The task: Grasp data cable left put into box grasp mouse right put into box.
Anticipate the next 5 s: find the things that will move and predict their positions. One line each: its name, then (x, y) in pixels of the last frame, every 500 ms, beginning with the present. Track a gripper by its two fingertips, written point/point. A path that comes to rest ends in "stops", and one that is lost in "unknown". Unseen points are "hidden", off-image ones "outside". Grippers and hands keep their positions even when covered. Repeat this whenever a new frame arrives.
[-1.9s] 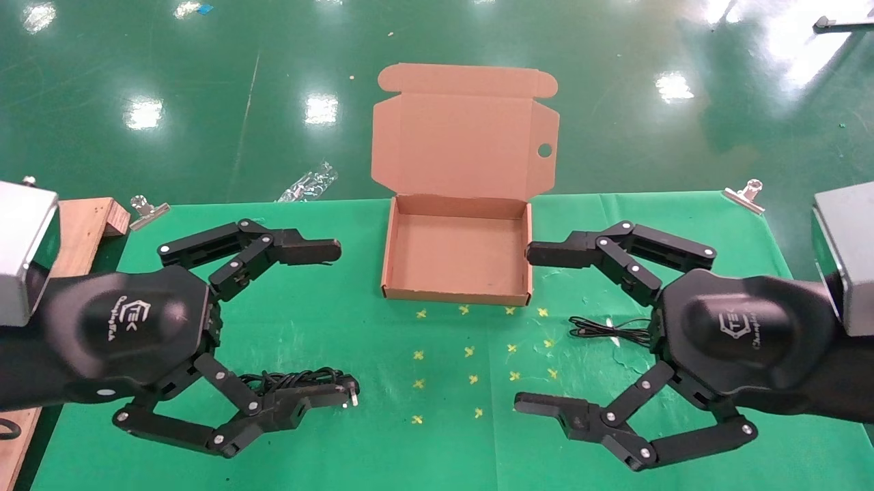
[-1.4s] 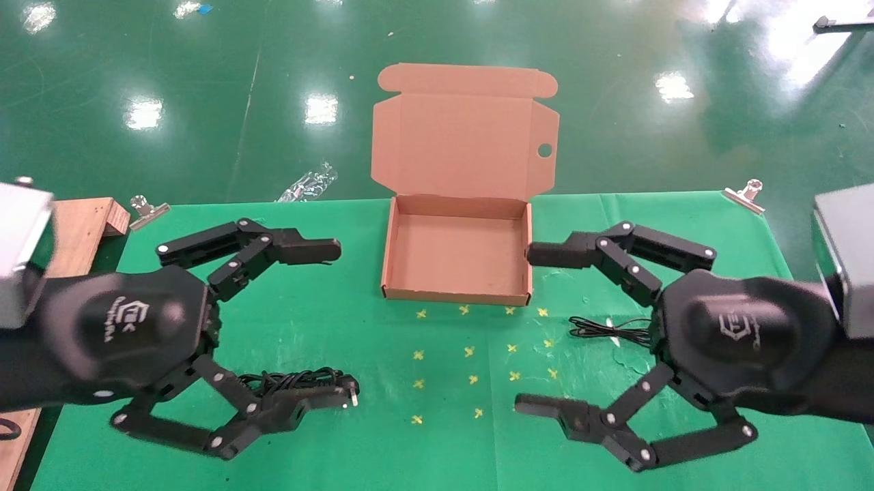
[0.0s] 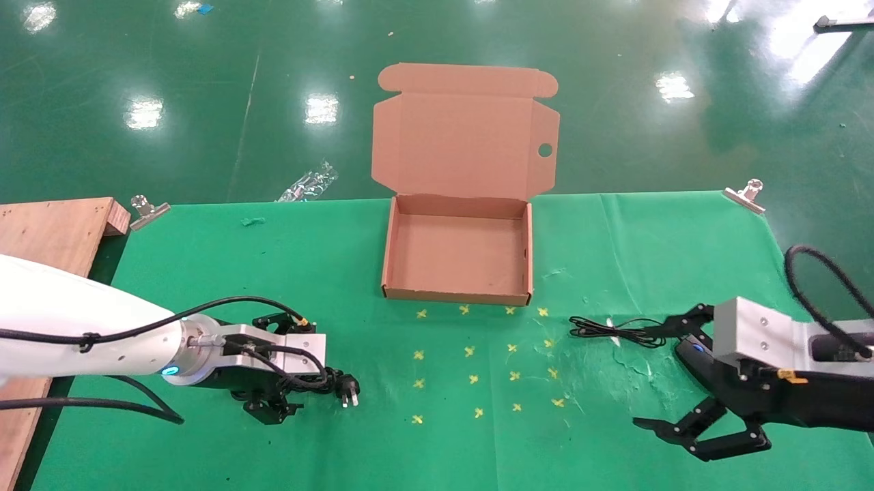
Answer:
black bundled power cable: (296, 383) (296, 383) (296, 383) (296, 383) (296, 380) (296, 361) (295, 342) (345, 304) (422, 266) (469, 245) (473, 247)
black wired mouse: (710, 370) (710, 370) (710, 370) (710, 370) (710, 368) (707, 361) (704, 353) (669, 306) (622, 247) (576, 194) (546, 243)
robot's left gripper: (291, 406)/(298, 352) (291, 404)/(299, 350) (291, 404)/(299, 350) (292, 403)/(299, 351) (295, 396)/(300, 358) (299, 386)/(301, 369) (301, 366)/(303, 355) (409, 274)/(409, 263) (466, 245)/(467, 234) (456, 240)/(457, 226) (339, 201)/(330, 172)
robot's right gripper: (657, 401)/(666, 334) (662, 362)/(673, 309) (633, 348)/(645, 301) (631, 347)/(644, 301) (630, 341)/(640, 307) (630, 331)/(635, 316) (646, 297)/(647, 293) (703, 178)/(704, 175) (701, 112)/(702, 108) (645, 125)/(646, 121) (544, 167)/(544, 163)

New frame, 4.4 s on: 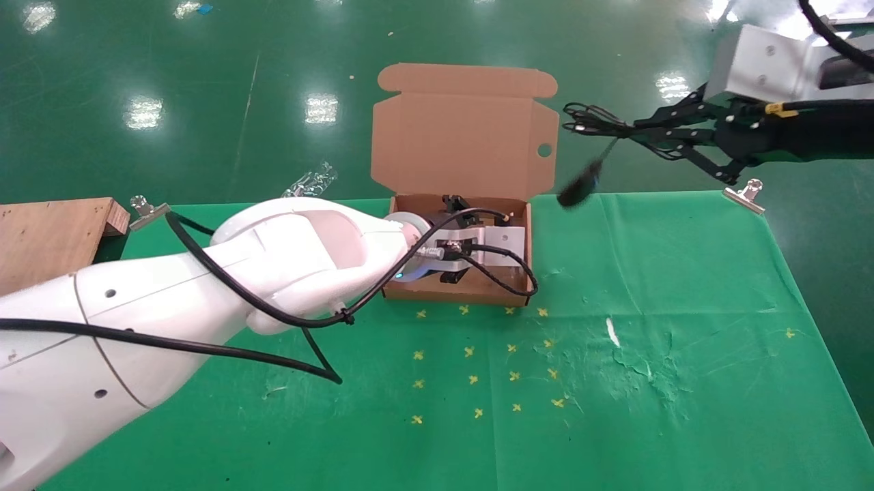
black wired mouse: (580, 183) (559, 241) (496, 251) (445, 259) stops
robot's left gripper: (463, 244)/(464, 231) (363, 205)/(357, 180) (310, 206)/(297, 164) (309, 208)/(293, 161) (310, 209)/(293, 161) (310, 209)/(294, 161) (310, 209)/(294, 161) (316, 242)/(298, 197) (347, 316)/(327, 272) (380, 353)/(361, 303) (380, 365)/(367, 292)
robot's right gripper: (656, 122)/(657, 119) (571, 154)/(571, 151) (471, 203)/(471, 200) (495, 229)/(495, 226) (491, 232)/(494, 221) (482, 246)/(493, 217) (486, 262)/(506, 211) (504, 289)/(525, 219) (538, 356)/(548, 253) (547, 377)/(553, 264) (547, 377)/(553, 264)

